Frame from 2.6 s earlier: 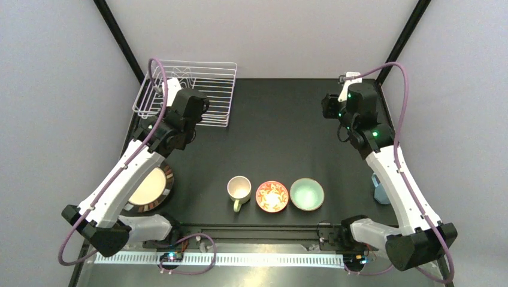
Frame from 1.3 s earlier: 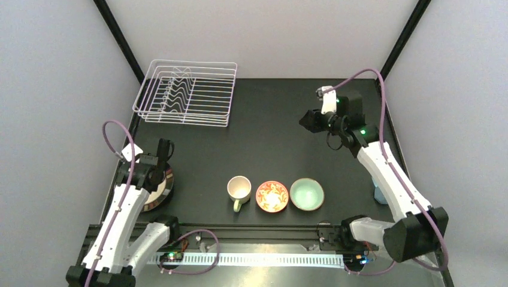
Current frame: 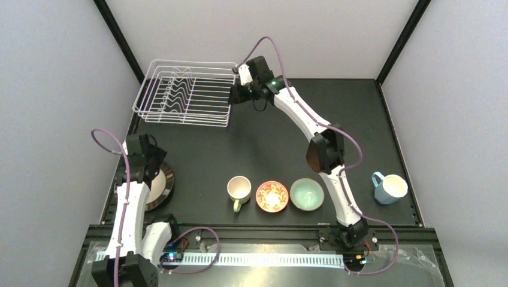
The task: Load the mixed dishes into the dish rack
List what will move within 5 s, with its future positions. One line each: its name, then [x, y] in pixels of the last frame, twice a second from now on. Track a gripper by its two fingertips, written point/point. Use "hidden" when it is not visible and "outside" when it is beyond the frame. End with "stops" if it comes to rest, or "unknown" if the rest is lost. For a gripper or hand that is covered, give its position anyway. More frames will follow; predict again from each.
white wire dish rack: [187, 94] [187, 94] [186, 94] [186, 100] [194, 105] [219, 96] [252, 92] [255, 93] [258, 99] [261, 105] [262, 107]
left gripper: [160, 151]/[167, 153] [165, 148]/[170, 151] [170, 146]/[173, 148] [173, 145]/[176, 147] [173, 145]/[176, 148] [174, 145]/[177, 147] [174, 140]/[177, 142] stops
right gripper: [229, 103]/[229, 98] [228, 104]/[229, 100] [228, 106]/[229, 101] [231, 106]/[231, 102] [242, 104]/[242, 100] [263, 101]/[263, 97] [293, 105]/[294, 101] [296, 104]/[297, 100] [300, 111]/[301, 107] [305, 118]/[306, 114] [306, 119]/[307, 115]

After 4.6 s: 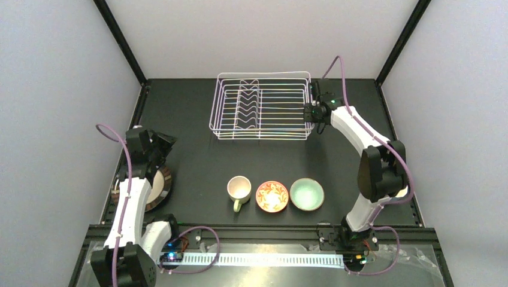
left gripper: [174, 137]/[177, 140] [174, 138]/[177, 140] [175, 139]/[178, 141] [175, 139]/[178, 141] [175, 140]/[178, 142] [175, 139]/[178, 141] [174, 138]/[177, 140] [174, 137]/[177, 140] [164, 143]/[168, 145] [149, 158]/[156, 159] [142, 180]/[151, 181]
right gripper: [306, 119]/[306, 115] [306, 119]/[307, 115] [307, 118]/[308, 114] [306, 120]/[307, 116] [304, 122]/[305, 118] [305, 124]/[306, 120] [306, 120]/[307, 116] [307, 116]/[309, 113] [303, 111]/[303, 107] [295, 111]/[294, 106] [287, 127]/[286, 122]

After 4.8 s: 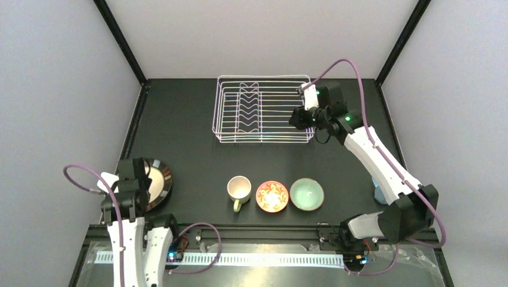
left gripper: [141, 179]/[150, 181] [143, 176]/[152, 178] [139, 163]/[148, 164] [129, 164]/[136, 166] [119, 166]/[126, 169] [111, 170]/[117, 176] [105, 175]/[109, 182] [114, 182]/[117, 189] [118, 185]/[121, 191] [120, 186]/[123, 192] [122, 187]/[125, 193]
right gripper: [291, 125]/[289, 121] [276, 127]/[274, 123] [250, 123]/[249, 119] [234, 118]/[232, 114] [224, 115]/[222, 111] [223, 116]/[221, 112] [221, 117]/[220, 113] [221, 120]/[219, 117] stops

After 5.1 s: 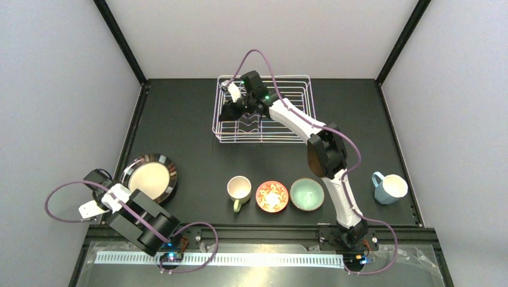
cream plate with dark striped rim: [149, 180] [152, 177] [160, 168] [169, 162] [175, 161] [177, 162] [177, 163] stops
left gripper: [122, 187]/[125, 193] [125, 183]/[128, 188] [132, 170]/[134, 175] [140, 160]/[142, 166] [146, 158]/[147, 165] [148, 160]/[149, 166] [148, 160]/[149, 166] [149, 162]/[150, 168] stops
right gripper: [220, 121]/[218, 118] [220, 121]/[218, 118] [220, 121]/[218, 118] [220, 121]/[218, 118] [220, 122]/[218, 118] [220, 125]/[218, 121] [218, 136]/[217, 132] [212, 160]/[211, 156] [204, 157]/[204, 154] [202, 164]/[203, 159] [202, 164]/[202, 159]

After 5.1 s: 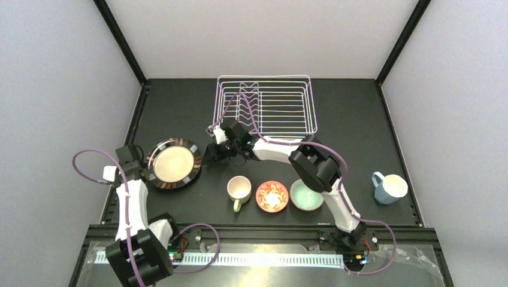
left gripper: [147, 165]/[148, 171] [145, 165]/[146, 171] [144, 165]/[146, 171] [145, 163]/[146, 169] [145, 156]/[146, 163] [146, 152]/[146, 160] [148, 151]/[147, 159] stops
right gripper: [202, 164]/[202, 159] [199, 163]/[199, 157] [196, 161]/[195, 155] [195, 160]/[194, 153] [195, 157]/[194, 152] [195, 156]/[194, 151] [194, 155]/[194, 151] [192, 155]/[193, 153] [190, 154]/[192, 154] [186, 149]/[188, 151] [180, 150]/[183, 151]

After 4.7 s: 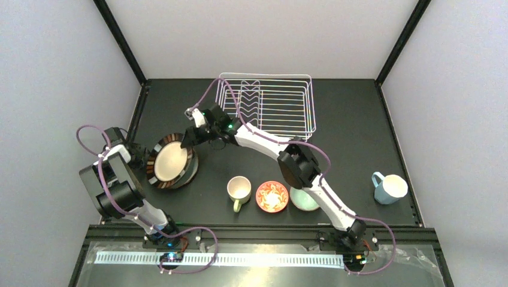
cream plate with dark striped rim: [171, 161] [171, 167] [171, 172] [171, 177] [171, 178] [181, 152] [192, 126] [216, 103] [230, 85] [228, 77] [225, 74]
left gripper: [148, 150]/[147, 158] [150, 150]/[148, 158] [151, 148]/[148, 158] [151, 146]/[146, 158] [149, 140]/[146, 152] [150, 132]/[148, 143] [153, 126]/[153, 137] [158, 94]/[158, 107] [173, 71]/[172, 83] [192, 71]/[190, 79] [203, 75]/[199, 79]
right gripper: [181, 147]/[184, 148] [178, 152]/[182, 154] [177, 157]/[180, 159] [176, 161]/[179, 162] [177, 161]/[180, 162] [188, 135]/[191, 137] [201, 109]/[204, 112] [227, 87]/[230, 90] [244, 71]/[246, 74] [243, 64]/[246, 67] [240, 62]/[242, 64]

